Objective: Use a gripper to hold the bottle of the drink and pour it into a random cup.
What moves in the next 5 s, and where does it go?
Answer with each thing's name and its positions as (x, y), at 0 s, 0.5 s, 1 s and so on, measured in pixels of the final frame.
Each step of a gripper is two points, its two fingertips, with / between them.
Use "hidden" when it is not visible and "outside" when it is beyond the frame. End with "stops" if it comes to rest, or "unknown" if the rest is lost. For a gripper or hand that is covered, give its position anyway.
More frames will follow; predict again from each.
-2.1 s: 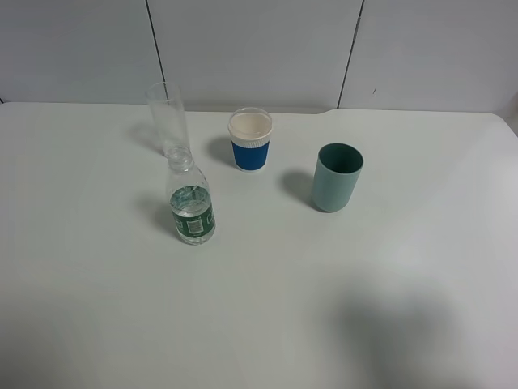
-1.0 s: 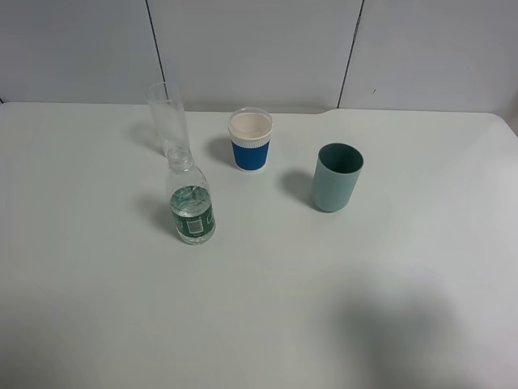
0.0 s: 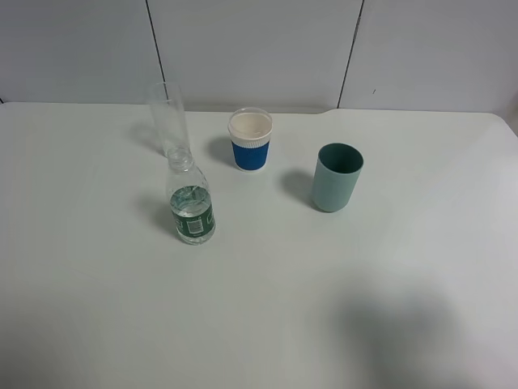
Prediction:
black robot gripper: outside outside outside outside outside outside outside (98, 259)/(77, 178) (123, 258)/(100, 178) (149, 256)/(125, 177) (176, 252)/(148, 176)

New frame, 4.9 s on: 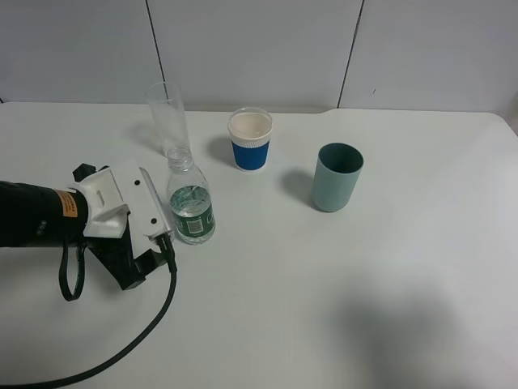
clear water bottle with green label: (190, 200) (190, 200) (190, 200) (190, 200) (190, 200) (191, 199) (194, 196) (191, 192) (166, 156) (146, 136) (140, 127)
black robot gripper: (172, 254)/(146, 177) (198, 241)/(163, 174) (216, 227)/(175, 170) (222, 218)/(181, 168) (227, 216)/(186, 169) (230, 209)/(190, 168) (225, 209)/(194, 179) (218, 207)/(190, 178) (198, 170)/(168, 143) (177, 147)/(151, 123) (169, 141)/(146, 115)

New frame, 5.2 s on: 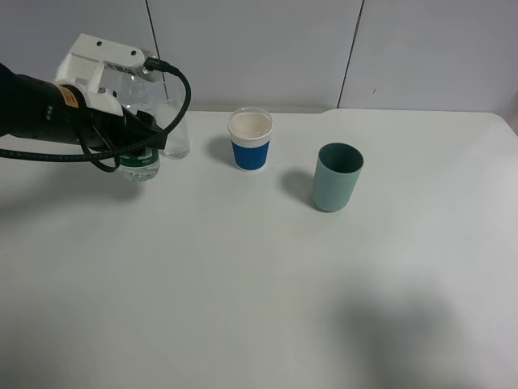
clear water bottle with green label: (138, 124) (135, 122) (147, 121) (177, 119) (203, 113) (215, 121) (189, 122) (129, 111) (90, 83) (78, 71) (76, 77)
black robot gripper: (166, 138)/(144, 112) (165, 132)/(143, 107) (177, 131)/(155, 107) (205, 133)/(184, 109) (231, 135)/(210, 110) (242, 143)/(222, 120) (216, 140)/(196, 117) (164, 124)/(142, 102) (132, 103)/(110, 76) (121, 98)/(101, 66) (121, 108)/(101, 74)

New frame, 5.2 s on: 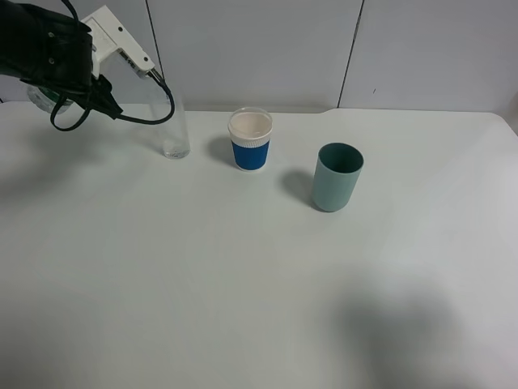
clear water bottle with green label: (75, 79) (79, 81) (82, 84) (83, 85) (72, 85) (75, 80) (80, 82) (84, 83) (85, 82) (83, 80) (82, 78)
black robot gripper: (121, 111)/(101, 76) (117, 118)/(99, 78) (113, 125)/(98, 80) (108, 130)/(96, 81) (96, 131)/(86, 81) (100, 126)/(89, 76) (102, 127)/(92, 77) (104, 129)/(95, 78) (103, 128)/(96, 77) (99, 126)/(93, 75) (95, 125)/(91, 74)

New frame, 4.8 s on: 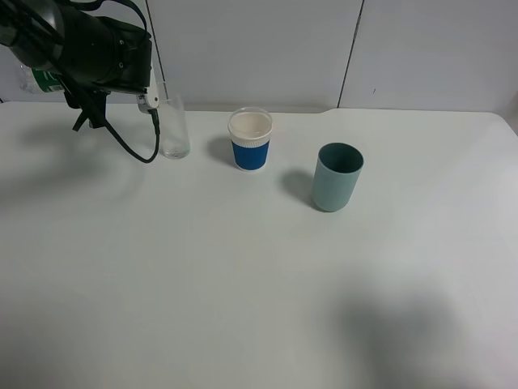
clear water bottle with green label: (83, 79) (82, 78) (82, 78) (81, 77) (81, 77) (80, 76) (78, 75) (77, 73) (76, 72) (75, 70) (74, 69)
black robot gripper: (96, 126)/(92, 75) (94, 125)/(91, 74) (93, 124)/(91, 74) (91, 124)/(90, 73) (91, 124)/(90, 73) (89, 123)/(89, 72) (86, 122)/(87, 71) (85, 121)/(86, 70) (83, 120)/(85, 69) (80, 118)/(84, 67) (78, 116)/(83, 65)

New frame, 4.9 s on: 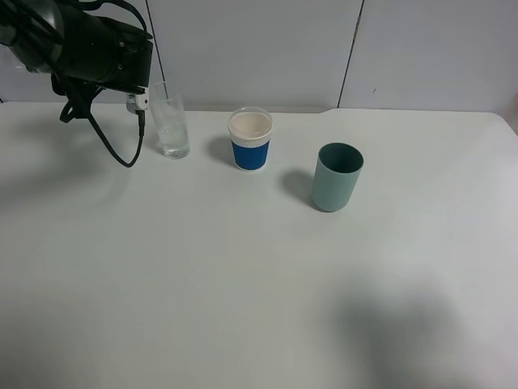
clear water bottle with green label: (74, 69) (74, 67) (74, 66) (75, 64) (77, 62) (78, 59) (77, 57) (77, 56) (78, 55) (89, 57) (107, 61)
black robot gripper: (78, 116)/(83, 66) (77, 114)/(83, 64) (76, 113)/(83, 63) (75, 111)/(84, 62) (75, 108)/(86, 59) (74, 105)/(87, 57) (70, 102)/(86, 55) (69, 99)/(86, 53) (68, 97)/(86, 52) (88, 102)/(99, 55) (123, 111)/(119, 61)

